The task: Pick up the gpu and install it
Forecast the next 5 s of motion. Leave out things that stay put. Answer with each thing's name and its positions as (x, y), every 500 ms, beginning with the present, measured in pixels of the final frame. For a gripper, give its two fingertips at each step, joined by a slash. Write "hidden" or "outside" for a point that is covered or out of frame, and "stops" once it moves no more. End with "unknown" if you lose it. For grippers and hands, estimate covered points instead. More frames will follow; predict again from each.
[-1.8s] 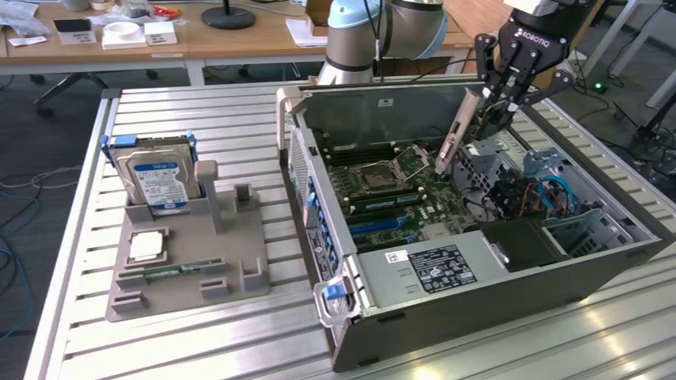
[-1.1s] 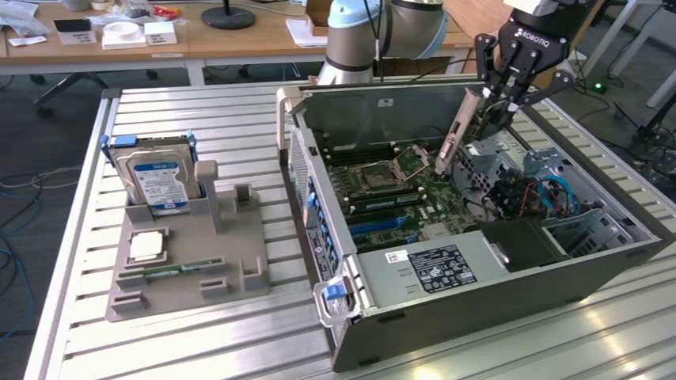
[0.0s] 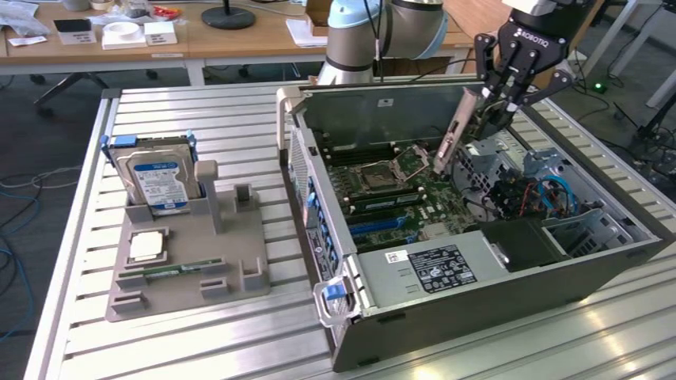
graphics card with metal bracket: (477, 122) (475, 122) (473, 121) (471, 119) (470, 119) (468, 118) (467, 117) (466, 118) (465, 119) stops
gripper: (486, 115)/(496, 121) (485, 115)/(494, 121) (483, 115)/(492, 121) (482, 115)/(491, 121) (481, 115)/(489, 121) (480, 114)/(488, 121) (480, 114)/(487, 121) (479, 115)/(487, 121) (479, 116)/(486, 123) (477, 118)/(484, 125) (475, 119)/(481, 126)

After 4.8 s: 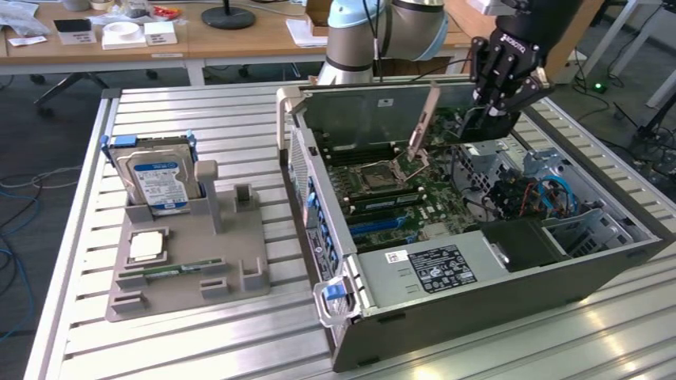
graphics card with metal bracket: (463, 122) (460, 123) (458, 125) (455, 126) (453, 129) (450, 133) (449, 135) (449, 135) (447, 138) stops
gripper: (476, 118)/(482, 125) (472, 119)/(479, 126) (469, 121)/(475, 128) (468, 122)/(474, 129) (466, 125)/(472, 133) (462, 131)/(468, 138) (461, 132)/(467, 139) (461, 132)/(467, 139) (459, 133)/(465, 141) (457, 137)/(462, 144) (454, 140)/(460, 147)

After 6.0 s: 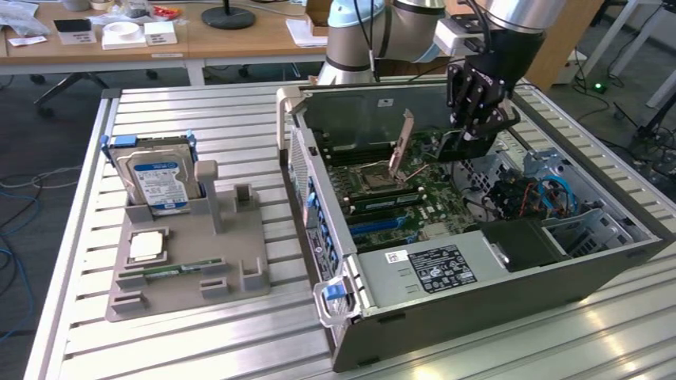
graphics card with metal bracket: (443, 145) (440, 145) (436, 145) (433, 146) (431, 148) (429, 150) (426, 152) (426, 152) (425, 153) (423, 158) (422, 160)
gripper: (453, 140)/(459, 148) (451, 141)/(457, 148) (447, 141)/(452, 149) (443, 142)/(448, 149) (441, 144)/(446, 151) (438, 145)/(443, 153) (436, 148)/(441, 155) (436, 148)/(441, 155) (436, 148)/(441, 155) (434, 151)/(439, 159) (433, 155)/(438, 163)

